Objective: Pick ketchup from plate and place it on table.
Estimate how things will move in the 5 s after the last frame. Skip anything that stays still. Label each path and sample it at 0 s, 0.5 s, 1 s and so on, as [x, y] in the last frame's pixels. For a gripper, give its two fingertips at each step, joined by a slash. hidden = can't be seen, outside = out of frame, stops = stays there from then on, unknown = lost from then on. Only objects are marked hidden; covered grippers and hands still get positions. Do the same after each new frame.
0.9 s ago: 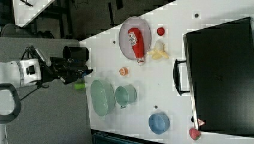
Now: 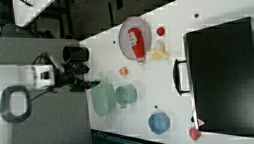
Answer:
red ketchup bottle: [137, 44] [137, 44] [137, 44] [137, 44] [137, 44] [135, 43] [129, 46] [120, 53] [110, 60] [119, 67] [136, 74]
black robot gripper: [100, 82]/[90, 69] [114, 71]/[105, 61] [127, 59]/[121, 54] [140, 49]/[136, 48] [146, 49]/[142, 47] [145, 46]/[141, 45] [138, 49]/[135, 49] [130, 57]/[126, 57] [121, 66]/[116, 65] [126, 72]/[119, 70] [137, 78]/[128, 72]

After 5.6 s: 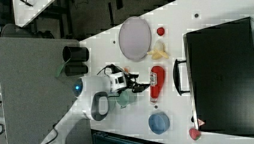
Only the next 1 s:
black robot gripper: [150, 85]/[139, 76] [124, 85]/[113, 73] [98, 85]/[88, 70]

